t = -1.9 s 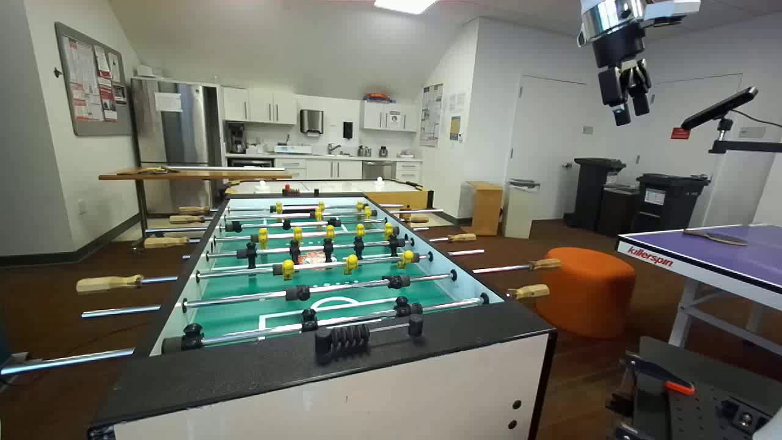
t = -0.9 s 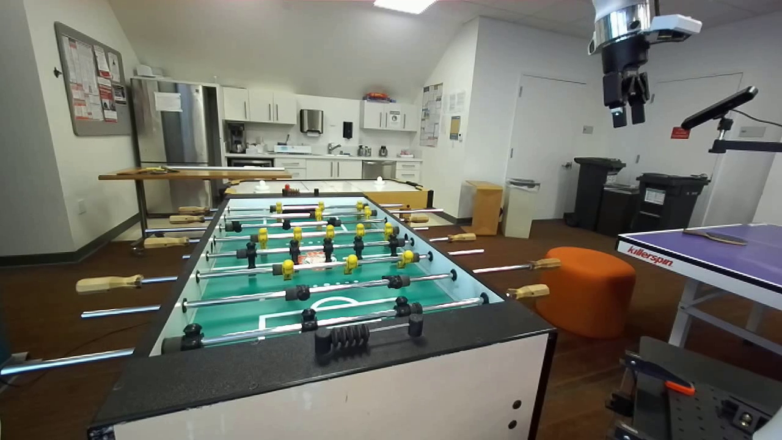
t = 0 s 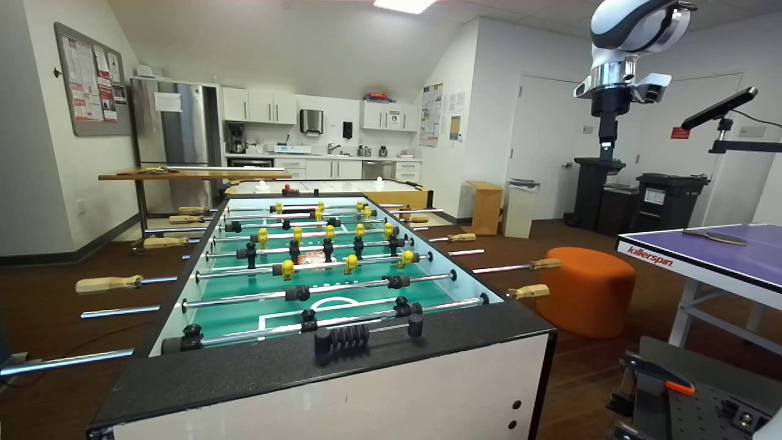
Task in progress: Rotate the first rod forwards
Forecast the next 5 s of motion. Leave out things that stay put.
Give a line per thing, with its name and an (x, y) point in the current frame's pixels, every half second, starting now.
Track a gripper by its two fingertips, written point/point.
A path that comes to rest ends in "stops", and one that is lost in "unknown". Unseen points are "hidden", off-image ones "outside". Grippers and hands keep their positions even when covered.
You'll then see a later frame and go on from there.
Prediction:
gripper: (604, 164)/(604, 161) (590, 185)/(593, 174) (569, 231)/(577, 214) (565, 267)/(571, 249) (569, 268)/(575, 248) (579, 285)/(587, 262) (552, 301)/(560, 278) (539, 303)/(547, 281) (537, 306)/(545, 284) (536, 308)/(545, 285) (530, 306)/(538, 283)

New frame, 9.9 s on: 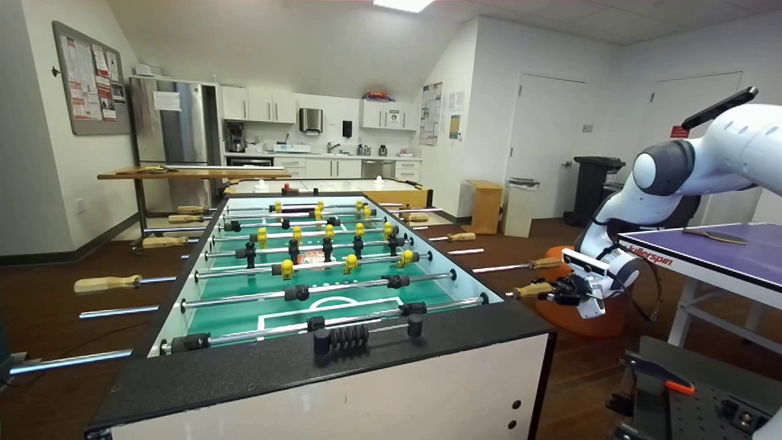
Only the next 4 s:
gripper: (539, 298)/(528, 292) (539, 298)/(528, 293) (541, 295)/(530, 295) (541, 293)/(532, 298) (541, 293)/(532, 299) (542, 292)/(532, 299) (557, 282)/(536, 298) (564, 282)/(546, 297) (582, 273)/(565, 286)

